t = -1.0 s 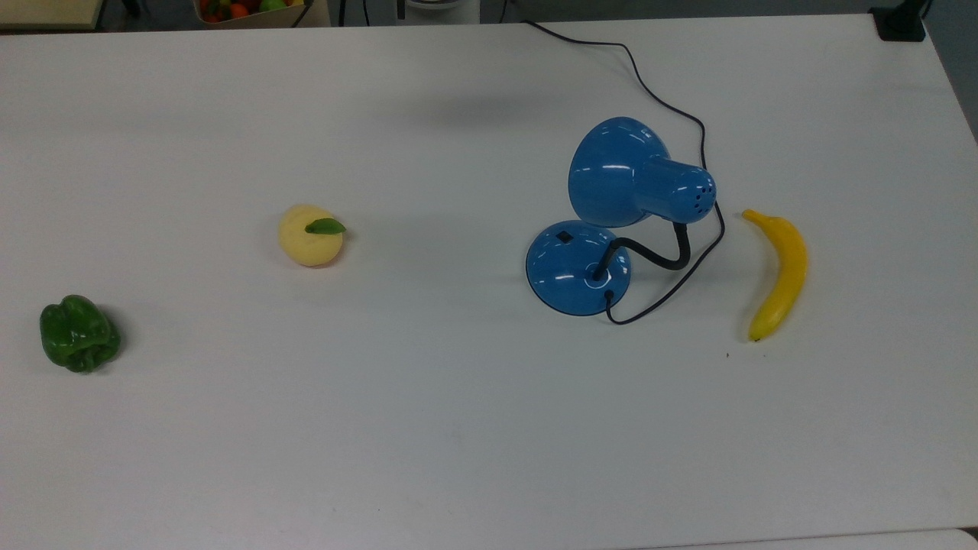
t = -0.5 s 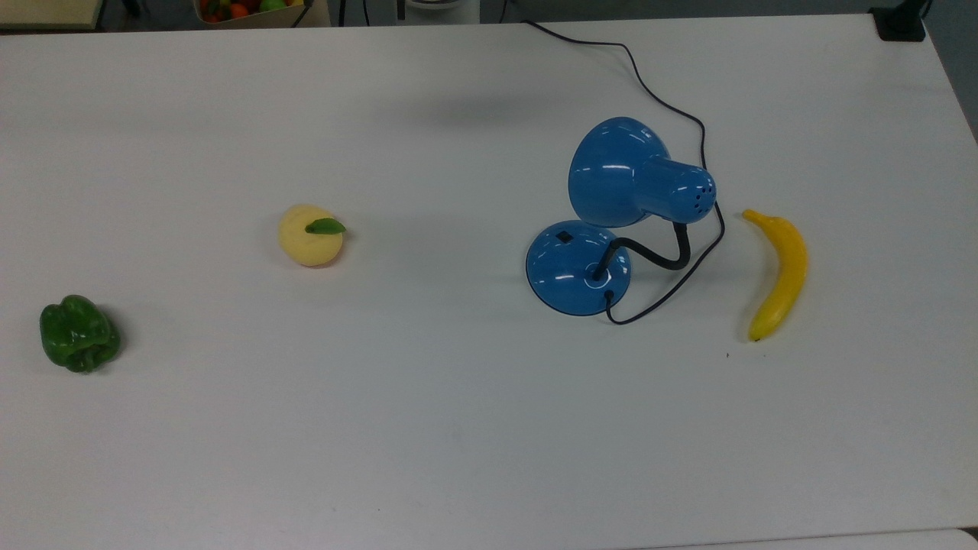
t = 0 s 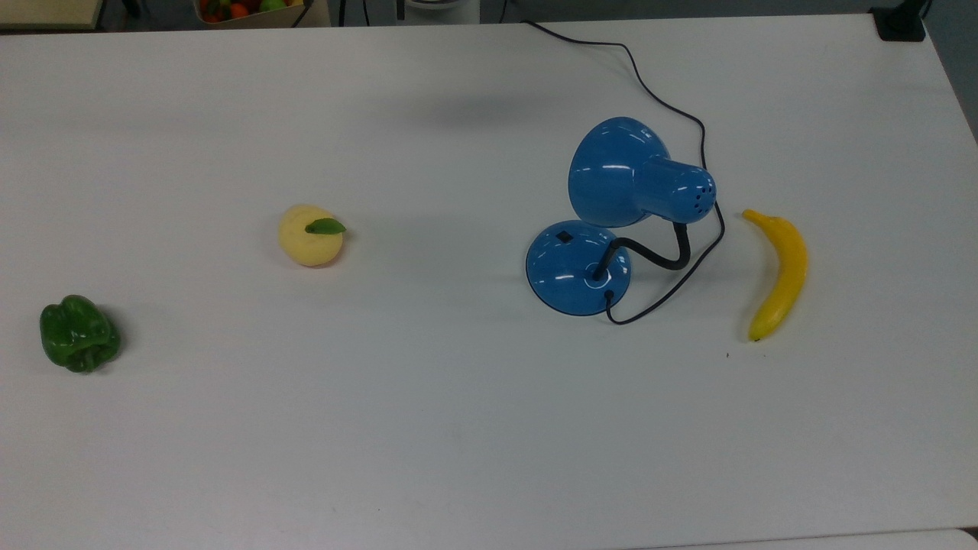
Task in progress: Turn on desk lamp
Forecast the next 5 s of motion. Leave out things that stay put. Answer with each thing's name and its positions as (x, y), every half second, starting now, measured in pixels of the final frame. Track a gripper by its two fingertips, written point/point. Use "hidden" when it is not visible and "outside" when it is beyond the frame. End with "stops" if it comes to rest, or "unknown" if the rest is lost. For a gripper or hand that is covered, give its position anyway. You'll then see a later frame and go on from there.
gripper: (313, 2)/(397, 14) (330, 12)/(382, 19) (359, 20)/(360, 20) (423, 67)/(424, 67) (468, 115)/(469, 115) (518, 175)/(519, 175) (545, 207)/(546, 207) (557, 224)/(558, 224) (565, 232)/(566, 232) (569, 239)/(569, 239) (570, 242)/(570, 242)

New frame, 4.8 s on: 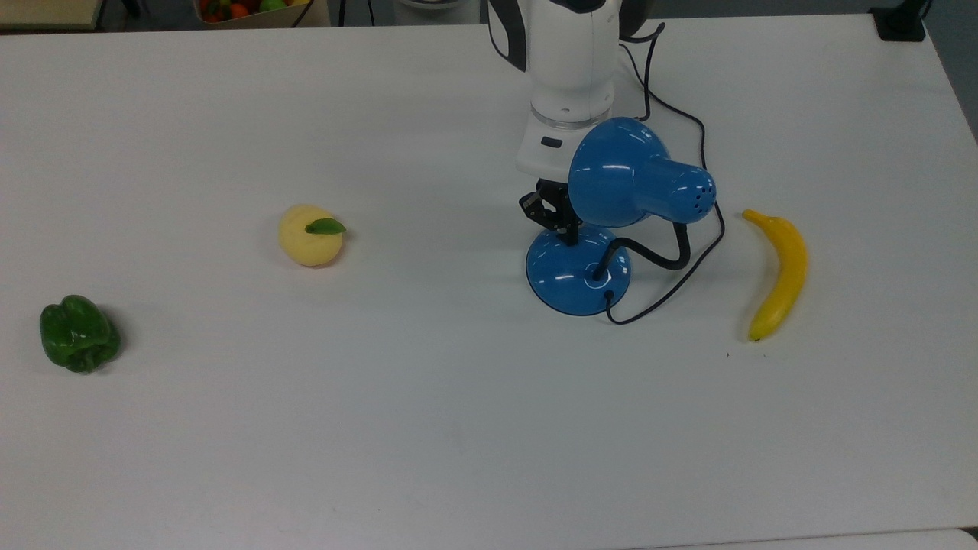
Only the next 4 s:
gripper: (570, 242)/(570, 242) (570, 242)/(570, 242) (571, 244)/(571, 244) (570, 244)/(571, 244) (520, 202)/(521, 202) (421, 129)/(421, 129) (378, 55)/(380, 55) (319, 25)/(378, 34) (330, 15)/(414, 26)

